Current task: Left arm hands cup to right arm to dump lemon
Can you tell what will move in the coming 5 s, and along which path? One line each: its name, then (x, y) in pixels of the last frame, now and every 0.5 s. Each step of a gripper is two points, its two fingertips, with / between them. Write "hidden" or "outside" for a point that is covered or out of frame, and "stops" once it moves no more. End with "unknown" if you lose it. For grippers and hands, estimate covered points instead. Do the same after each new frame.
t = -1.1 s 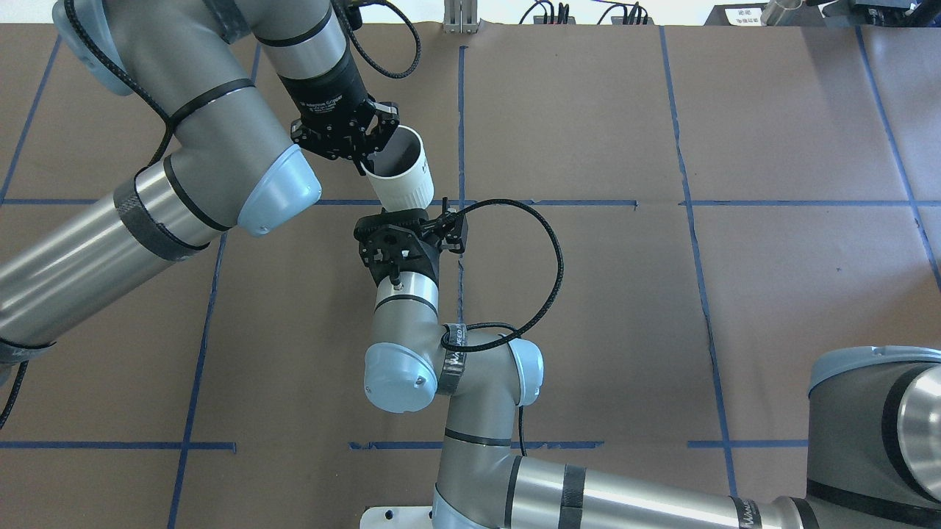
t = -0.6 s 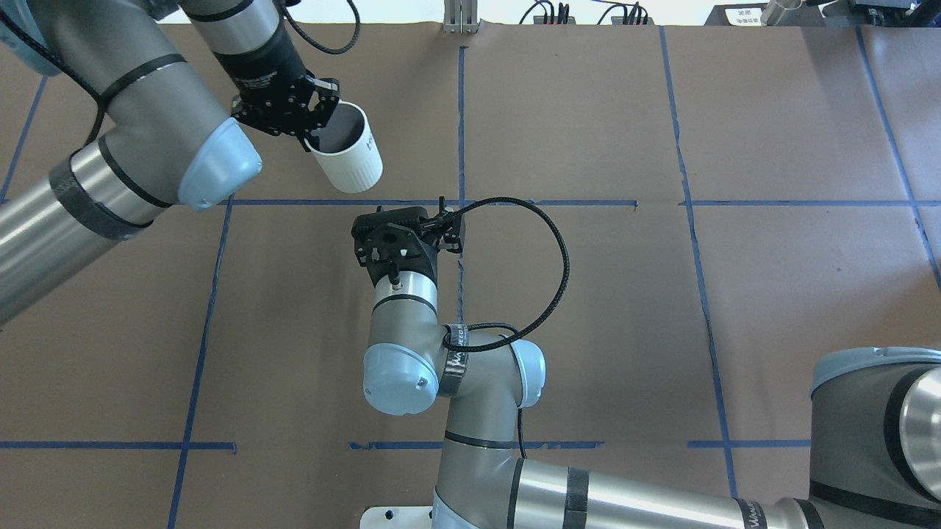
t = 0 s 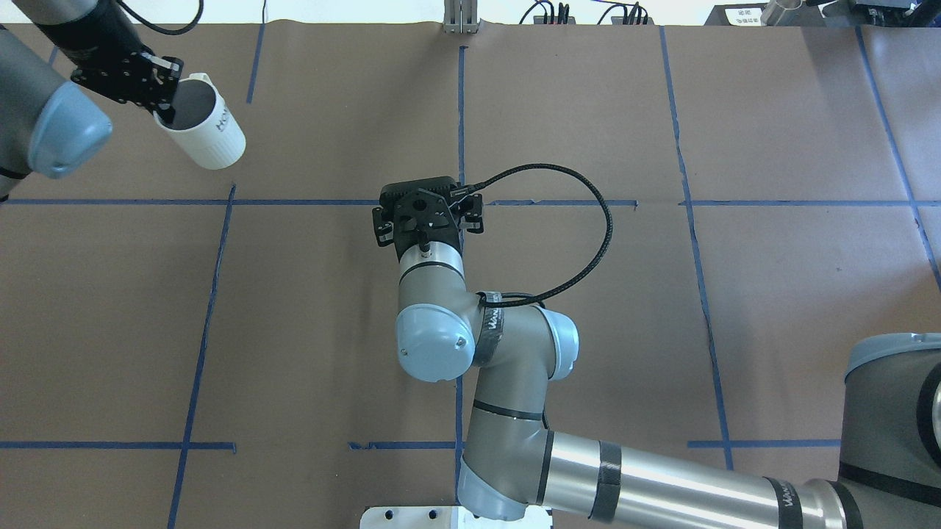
white mug: (203, 122) (127, 170) (66, 215) (67, 231) (91, 248) (99, 251) stops
robot's left gripper: (172, 122)/(175, 122) (74, 162)/(77, 162) (31, 211)/(34, 211) (27, 228)/(30, 228) (60, 246)/(62, 247) (69, 246)/(86, 248) outside/(50, 211) outside outside outside outside
robot's right gripper: (395, 196)/(453, 188) (445, 172)/(499, 166) (526, 143)/(581, 141) (617, 112)/(675, 109) (675, 96)/(733, 88) (682, 96)/(740, 88) (686, 97)/(744, 89) (782, 108)/(837, 93) outside outside outside

